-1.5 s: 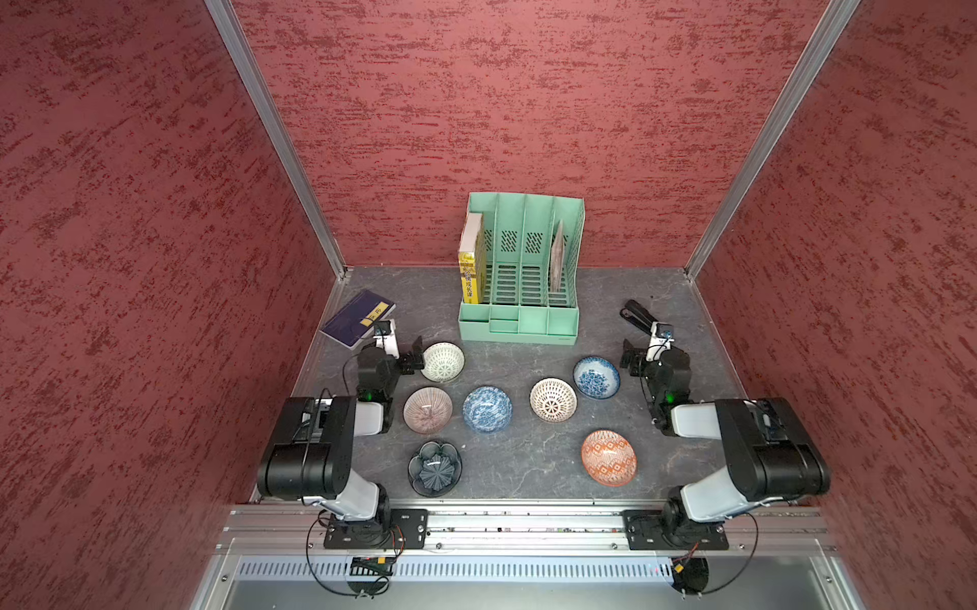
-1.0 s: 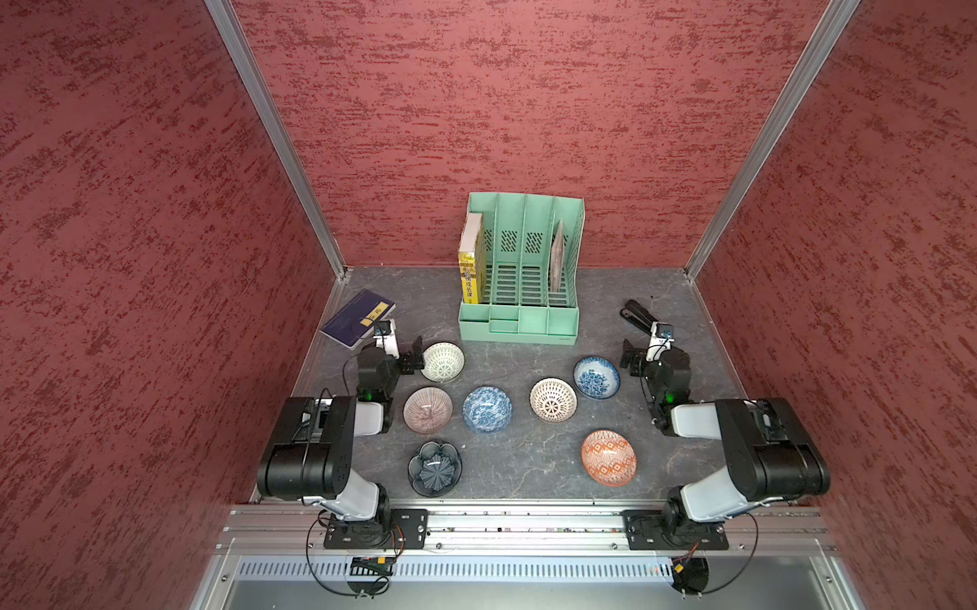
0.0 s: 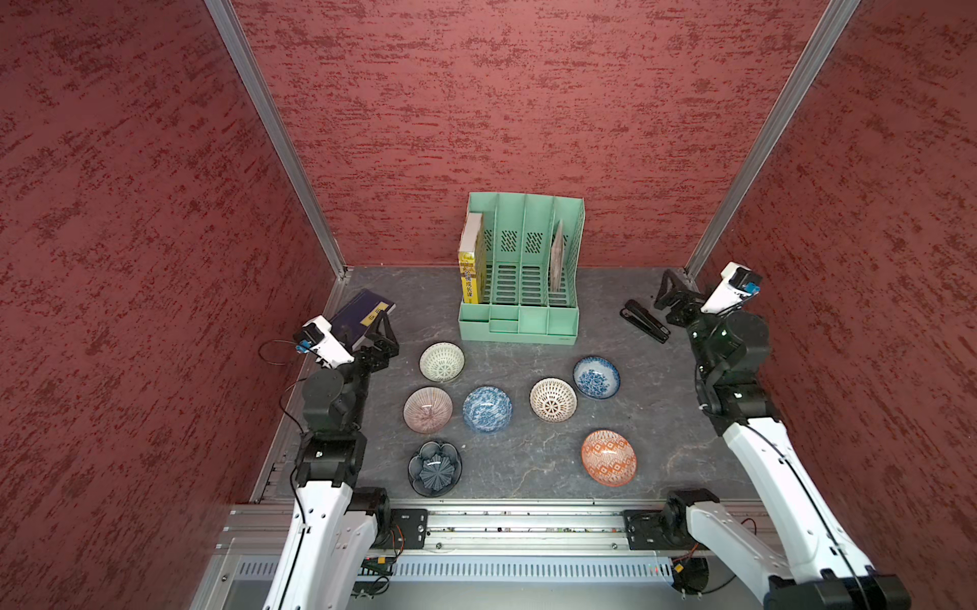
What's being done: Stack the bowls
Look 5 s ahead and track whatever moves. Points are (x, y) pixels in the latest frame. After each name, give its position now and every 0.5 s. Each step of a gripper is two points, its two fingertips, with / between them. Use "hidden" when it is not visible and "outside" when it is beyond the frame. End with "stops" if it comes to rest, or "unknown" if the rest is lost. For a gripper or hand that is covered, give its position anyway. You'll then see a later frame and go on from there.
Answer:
pink patterned bowl: (427, 409) (427, 409) (427, 409) (427, 409) (427, 409) (429, 403) (432, 399) (447, 378) (507, 381) (525, 387) (525, 387)
robot's left gripper: (350, 328)/(385, 313) (396, 379)/(416, 355) (404, 435)/(420, 411) (403, 436)/(417, 418) (401, 423)/(409, 416) (407, 418)/(410, 416) (410, 420)/(411, 419) (423, 390)/(425, 389) (486, 385)/(488, 385) (499, 387)/(501, 387) (501, 386)/(503, 386)
robot's right gripper: (665, 272)/(705, 284) (637, 327)/(669, 341) (621, 383)/(648, 399) (613, 387)/(638, 402) (611, 389)/(635, 403) (612, 388)/(635, 402) (612, 385)/(636, 399) (606, 367)/(626, 377) (559, 367)/(576, 369) (547, 384)/(560, 386) (543, 395)/(551, 395)

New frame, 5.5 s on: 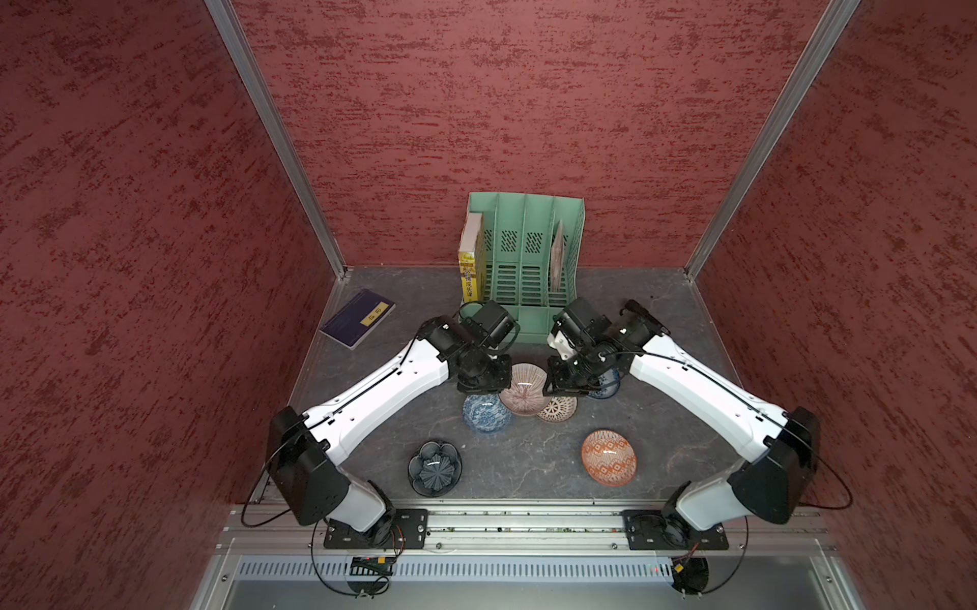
pink patterned bowl: (525, 389) (525, 391) (524, 393) (536, 390) (548, 387) (551, 389) stops
robot's left gripper: (500, 388)/(502, 388) (496, 390)/(509, 389) (454, 377)/(486, 368) (411, 391)/(439, 373) (410, 400)/(437, 381) stops
robot's right gripper: (544, 394)/(553, 394) (549, 393)/(552, 393) (548, 393)/(550, 393) (559, 379)/(561, 380) (569, 391)/(571, 392) (573, 392)/(574, 393) (574, 397)/(575, 397) (573, 397)/(575, 398) (573, 398)/(575, 398) (572, 397)/(577, 399) (568, 395)/(584, 398)

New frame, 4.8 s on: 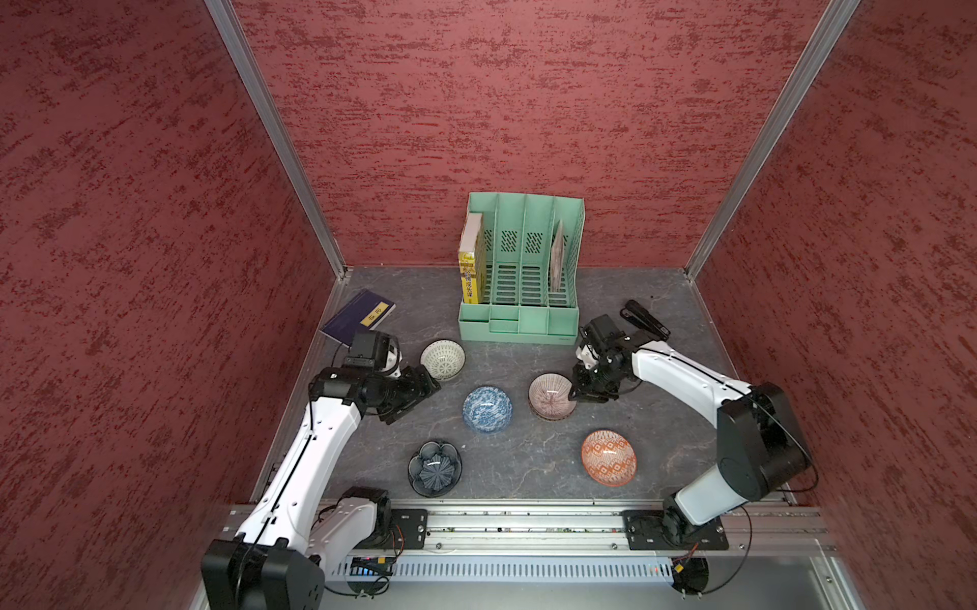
cream bowl with green pattern: (443, 360) (443, 360) (443, 360) (443, 360) (442, 359) (450, 355) (483, 356) (519, 370) (532, 377) stops
robot's left gripper: (413, 406)/(439, 387) (414, 384)/(435, 368) (418, 375)/(431, 366) (421, 372)/(429, 366) (425, 368)/(426, 368) (421, 361)/(422, 360) (461, 362)/(463, 361) (497, 373)/(498, 373) (505, 377)/(507, 376) (508, 378)/(510, 378) (484, 373)/(514, 370)
robot's right gripper: (570, 398)/(579, 400) (572, 372)/(589, 375) (580, 370)/(596, 374) (581, 373)/(597, 376) (581, 373)/(597, 377) (579, 375)/(594, 378) (561, 367)/(575, 369) (551, 373)/(564, 374) (553, 377)/(562, 378) (556, 380)/(558, 380) (558, 383)/(561, 383)

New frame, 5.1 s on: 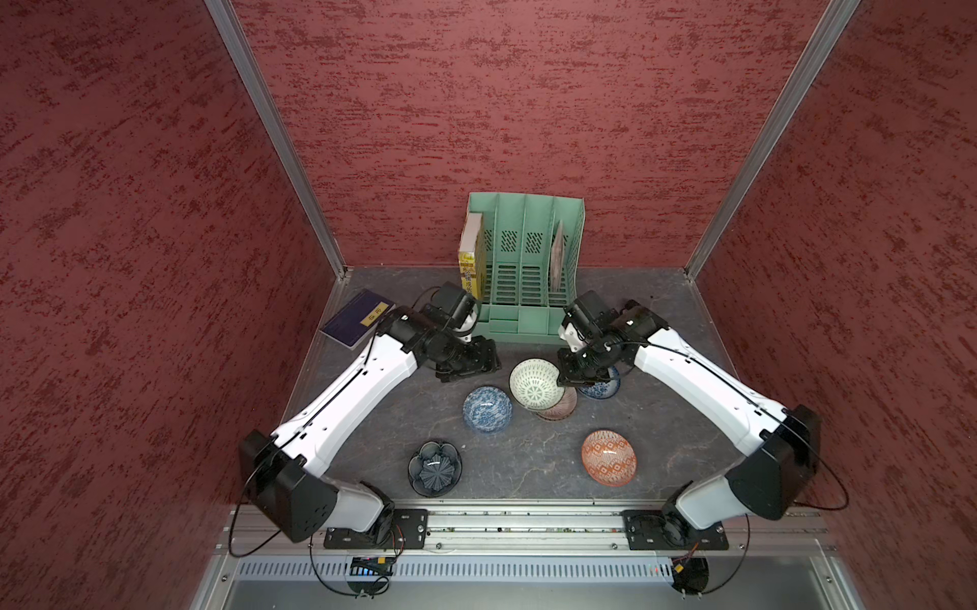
robot's left gripper: (470, 374)/(500, 367) (432, 406)/(460, 393) (428, 410)/(455, 397) (427, 413)/(453, 400) (427, 411)/(454, 399) (428, 412)/(454, 399) (428, 411)/(454, 398) (428, 411)/(455, 399) (428, 413)/(454, 400) (428, 413)/(454, 400) (420, 424)/(447, 410)
robot's right gripper: (558, 384)/(561, 384) (571, 381)/(573, 381) (575, 387)/(577, 387) (574, 391)/(576, 391) (574, 392)/(576, 392) (574, 393)/(576, 393) (572, 393)/(577, 393) (570, 392)/(580, 393) (574, 391)/(579, 392) (575, 395)/(579, 395) (570, 390)/(586, 391)

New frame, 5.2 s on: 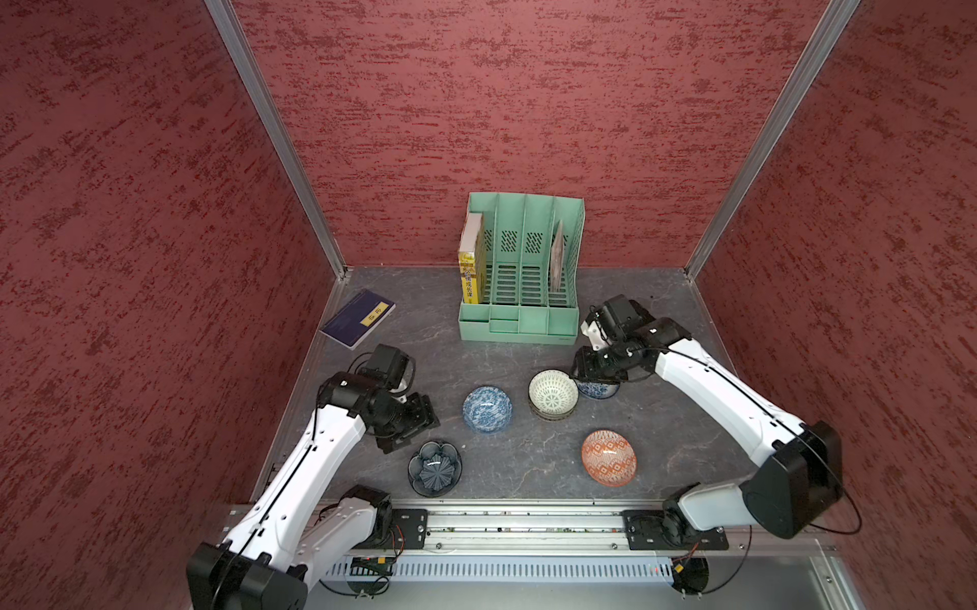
dark flower-patterned bowl: (435, 467) (435, 467) (435, 466) (438, 460) (440, 454) (450, 442) (493, 403) (525, 381) (539, 384) stops
robot's left gripper: (411, 441)/(438, 424) (400, 477)/(426, 463) (410, 476)/(424, 468) (419, 469)/(424, 467) (424, 467)/(427, 465) (420, 459)/(423, 457) (462, 405)/(464, 404) (506, 384)/(508, 384) (512, 389)/(514, 389) stops
robot's right gripper: (571, 375)/(587, 377) (573, 371)/(589, 373) (574, 376)/(589, 377) (574, 376)/(589, 377) (574, 377)/(589, 378) (574, 378)/(588, 379) (565, 364)/(577, 365) (557, 369)/(569, 369) (561, 374)/(570, 374) (561, 383)/(570, 383) (560, 385)/(564, 385)

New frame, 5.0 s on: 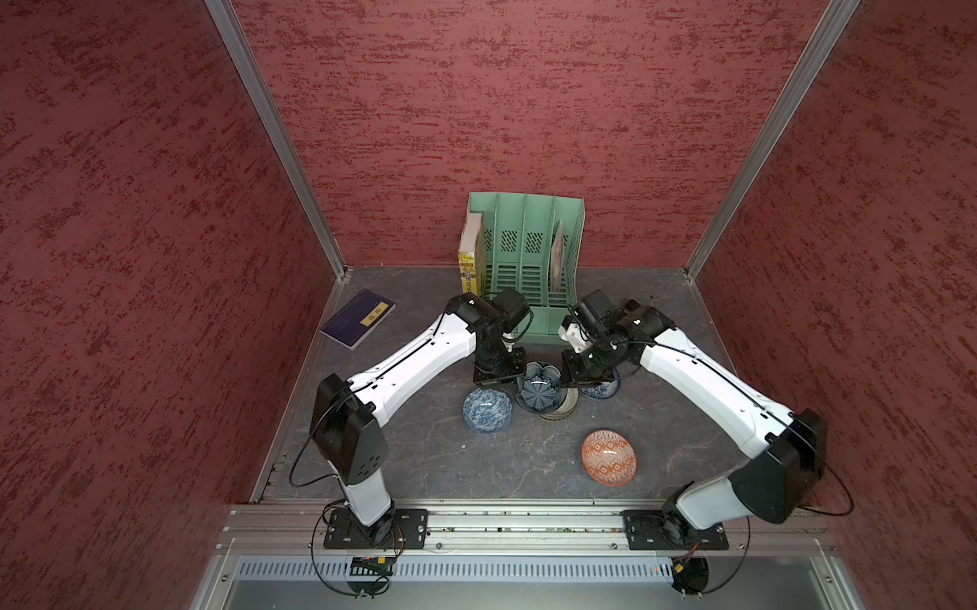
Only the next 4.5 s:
robot's left gripper: (515, 392)/(517, 391) (509, 392)/(524, 390) (454, 389)/(491, 376) (436, 412)/(469, 395) (434, 416)/(466, 399) stops

